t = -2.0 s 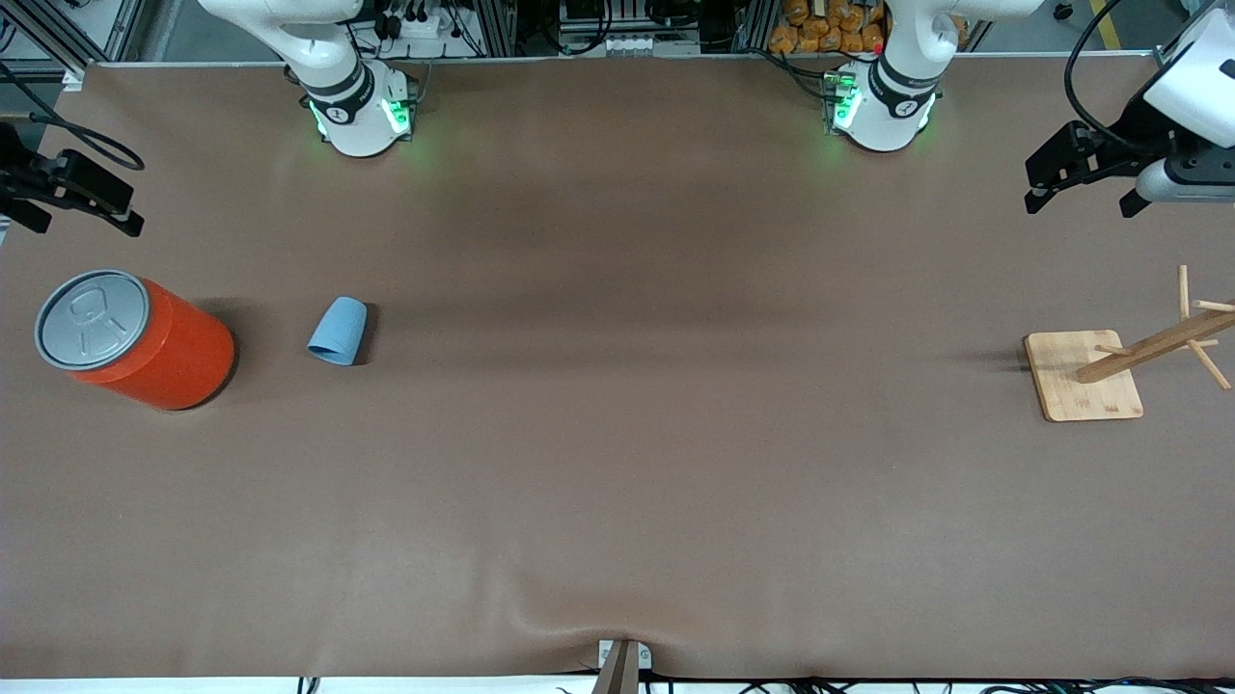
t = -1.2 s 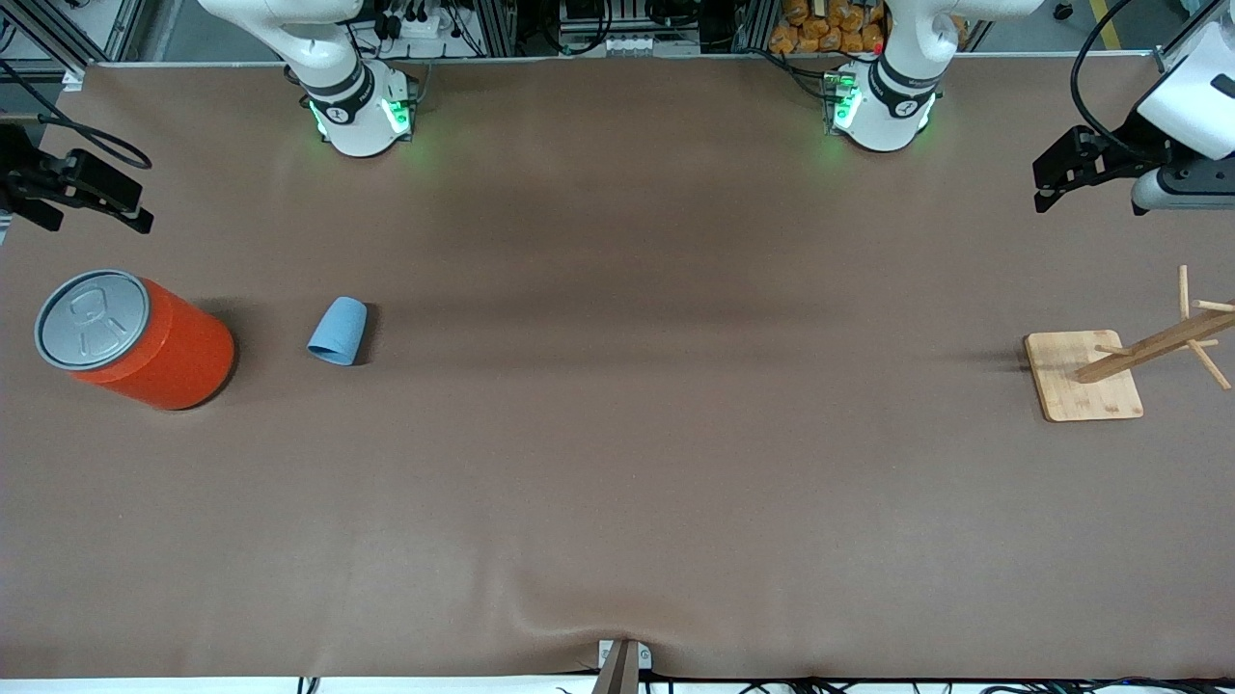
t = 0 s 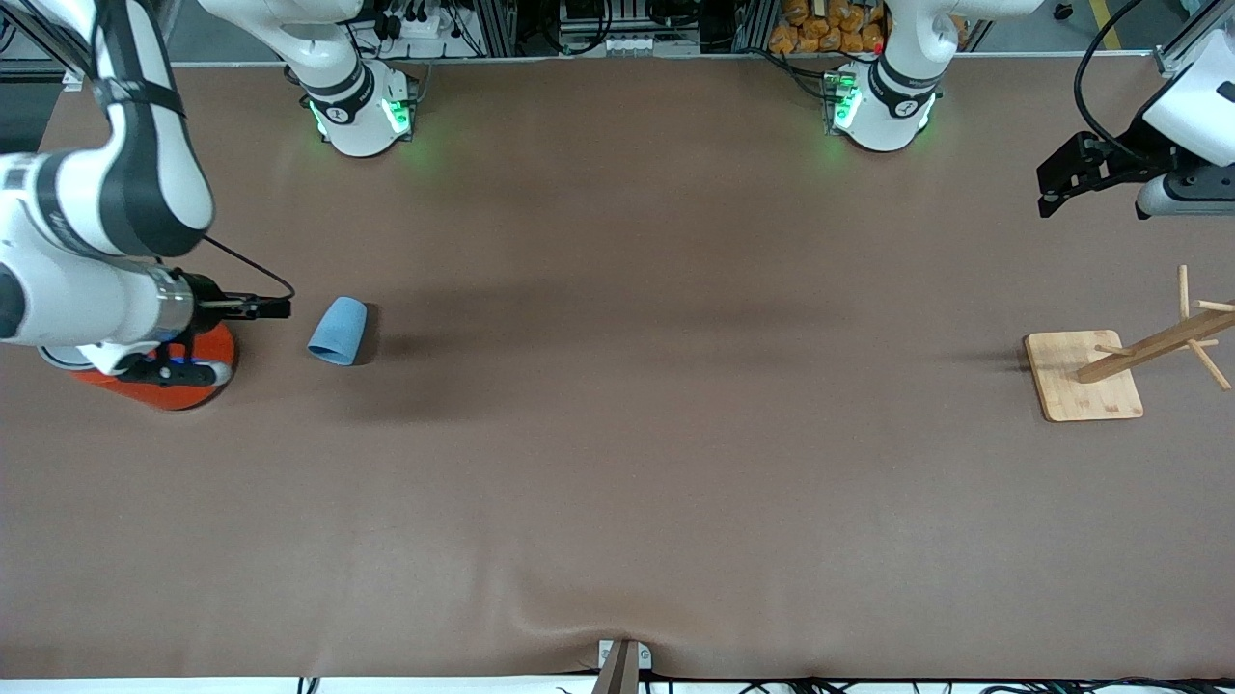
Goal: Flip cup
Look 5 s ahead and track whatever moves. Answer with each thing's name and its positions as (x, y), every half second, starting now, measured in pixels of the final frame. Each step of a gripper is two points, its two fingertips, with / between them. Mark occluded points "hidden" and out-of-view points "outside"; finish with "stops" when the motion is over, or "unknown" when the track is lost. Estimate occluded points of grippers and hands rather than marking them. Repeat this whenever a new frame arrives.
light blue cup: (338, 332) (338, 332) (338, 332) (341, 334) (353, 339) hidden (637, 332) (647, 317) (651, 316) (649, 323) (648, 326)
robot's left gripper: (1046, 212)/(1134, 212) (1041, 214)/(1129, 215) (1015, 224)/(1100, 227) (990, 240)/(1073, 246) (985, 243)/(1067, 250) (984, 243)/(1066, 250) (986, 244)/(1067, 250) (986, 242)/(1068, 248) (987, 238)/(1069, 244) (945, 244)/(1021, 254) (859, 277)/(924, 291)
robot's right gripper: (226, 305)/(285, 308) (276, 317)/(328, 320) (299, 328)/(347, 332) (313, 340)/(353, 339) (333, 351)/(377, 339) (497, 354)/(533, 322) (620, 358)/(633, 318) (661, 322)/(662, 286) (654, 331)/(654, 296) stops

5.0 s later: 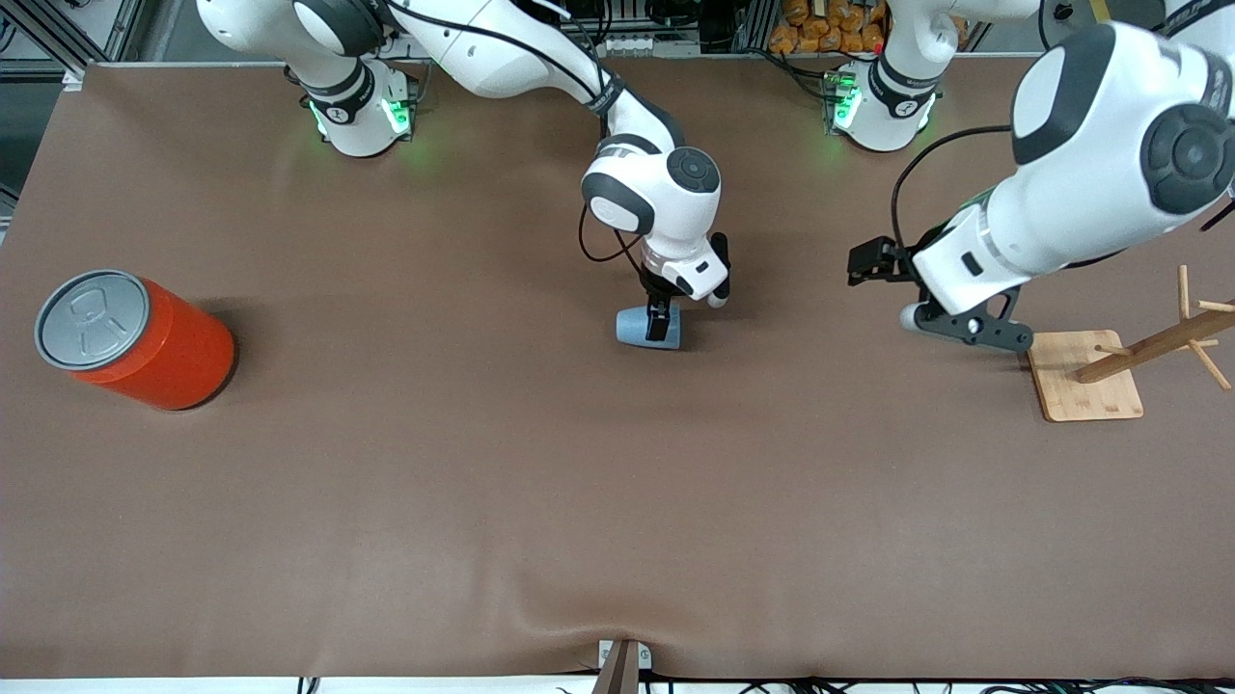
light blue cup: (648, 326) (648, 326) (648, 326) (648, 326) (648, 326) (652, 328) (661, 334) (669, 339) (751, 352) (867, 368) (926, 376)
robot's left gripper: (855, 279)/(920, 294) (821, 337)/(872, 353) (768, 370)/(797, 385) (716, 339)/(731, 353) (685, 326)/(700, 337) (661, 320)/(676, 328) (640, 318)/(648, 322) (651, 334)/(653, 335) (710, 354)/(712, 354) (862, 376)/(865, 376) (905, 362)/(910, 361)
robot's right gripper: (651, 339)/(651, 296) (654, 342)/(655, 299) (606, 362)/(620, 314) (364, 396)/(421, 344) (169, 369)/(251, 325) (55, 295)/(147, 281) (74, 244)/(158, 248) (60, 233)/(147, 236) (41, 218)/(128, 223) (33, 212)/(113, 218) (21, 207)/(105, 215)

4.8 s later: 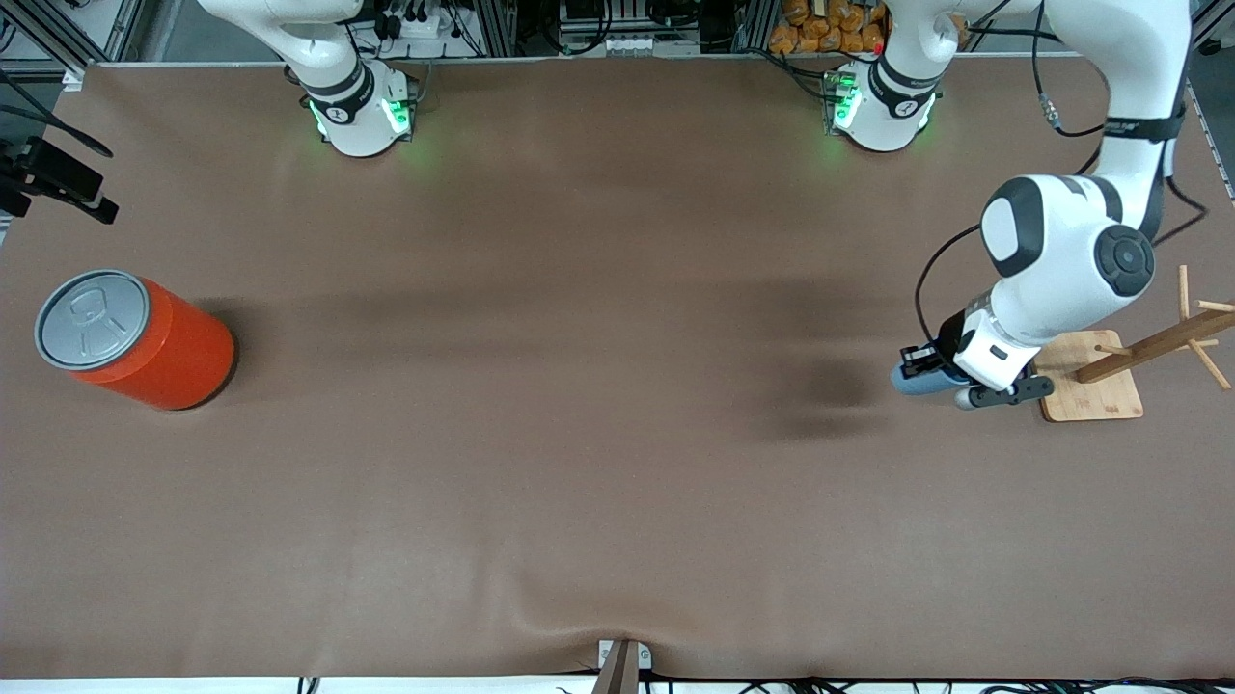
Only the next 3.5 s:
light blue cup: (926, 376) hidden hidden hidden hidden (897, 351) stops
robot's left gripper: (908, 373)/(912, 372) (888, 353)/(892, 351) (871, 351)/(875, 349) (866, 353)/(870, 351) (875, 360)/(879, 358) (879, 382)/(905, 367) (937, 370)/(999, 345) (988, 308)/(1071, 298)

